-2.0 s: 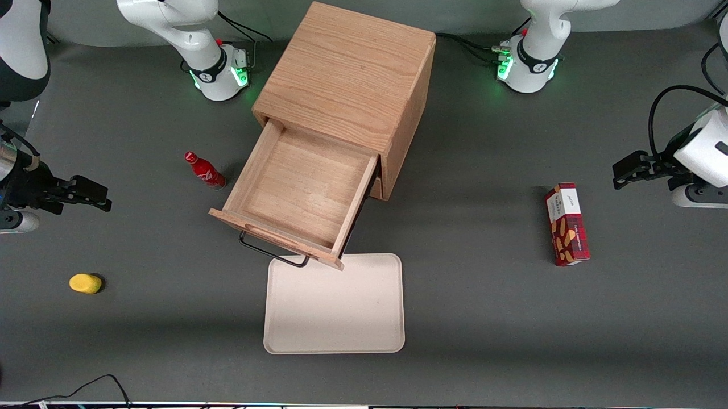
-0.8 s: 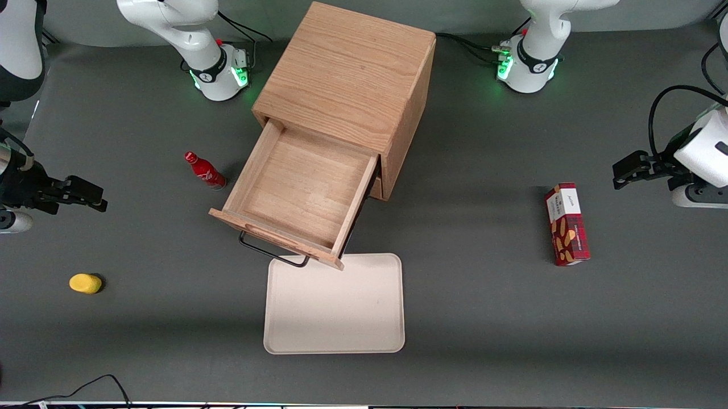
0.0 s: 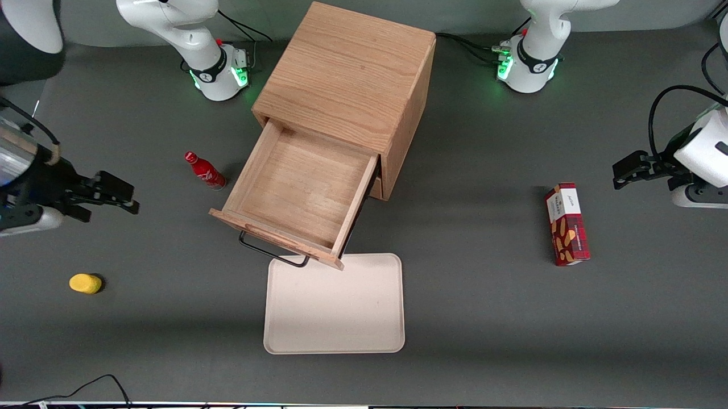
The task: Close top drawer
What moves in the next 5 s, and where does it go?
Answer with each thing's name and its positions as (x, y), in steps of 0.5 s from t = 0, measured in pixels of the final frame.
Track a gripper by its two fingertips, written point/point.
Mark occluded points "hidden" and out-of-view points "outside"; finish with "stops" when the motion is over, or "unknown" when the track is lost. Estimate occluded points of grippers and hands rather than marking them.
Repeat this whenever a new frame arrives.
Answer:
gripper: (91, 217)/(135, 210) (146, 256)/(189, 251) (170, 273)/(211, 263) (176, 291)/(214, 262) (205, 310)/(238, 277) (227, 295)/(255, 263) (240, 286)/(265, 253) (245, 286)/(269, 254) (250, 283)/(272, 250) (252, 280)/(274, 248) (251, 274)/(274, 244)

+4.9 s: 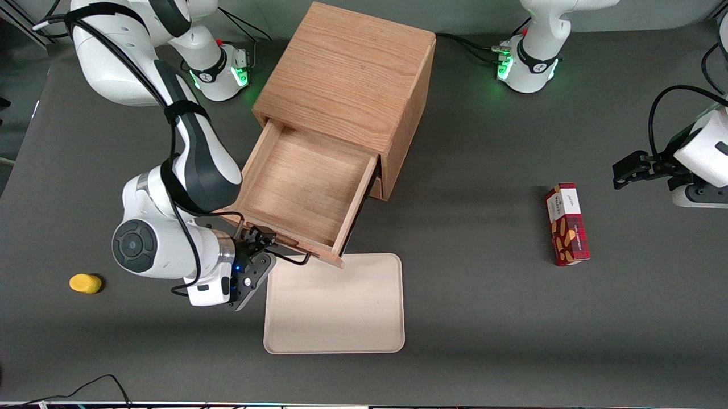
wooden top drawer: (300, 189) (301, 186) (302, 184) (304, 180) (305, 177) (308, 171) (310, 166) (313, 161) (315, 156) (319, 149) (320, 146)
gripper: (251, 275)/(274, 245) (252, 272)/(274, 242) (253, 272)/(275, 242) (261, 269)/(283, 239) (263, 267)/(285, 238) (268, 260)/(291, 232) (267, 252)/(289, 224) (268, 245)/(291, 218) (272, 240)/(295, 213) (280, 233)/(304, 208) (279, 231)/(303, 205)

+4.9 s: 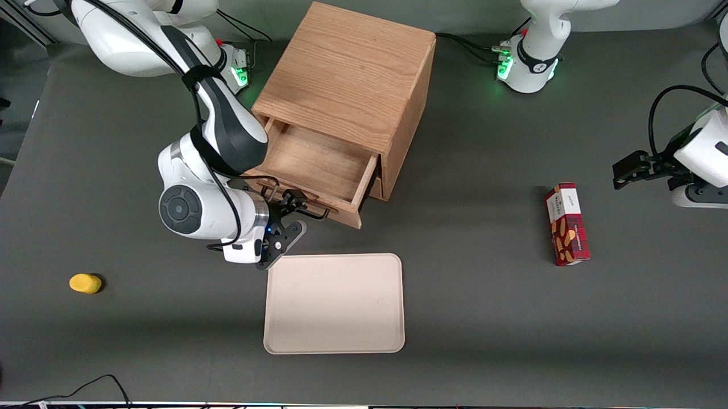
wooden top drawer: (320, 147) (321, 142) (324, 136) (327, 130) (329, 124) (332, 118) (336, 111) (339, 105) stops
gripper: (279, 231)/(303, 206) (280, 227)/(304, 201) (282, 220)/(306, 194) (283, 213)/(307, 188) (287, 205)/(311, 180) (288, 200)/(313, 176) (291, 190)/(318, 168) (295, 182)/(321, 161) stops

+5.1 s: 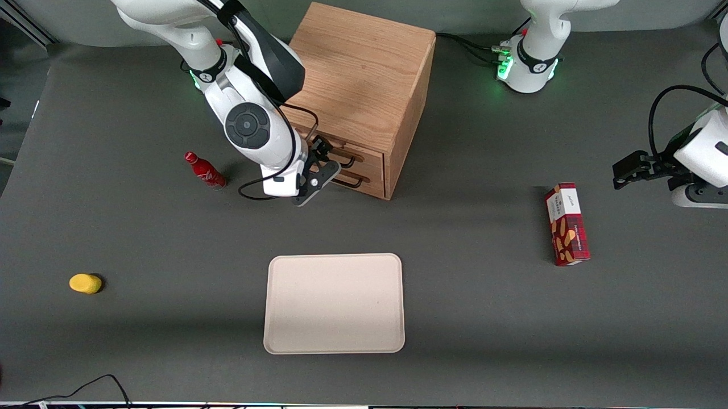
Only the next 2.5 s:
gripper: (299, 181)/(324, 157) (299, 183)/(323, 157) (299, 181)/(322, 155) (293, 171)/(318, 145) (246, 162)/(279, 135) (163, 184)/(205, 165)

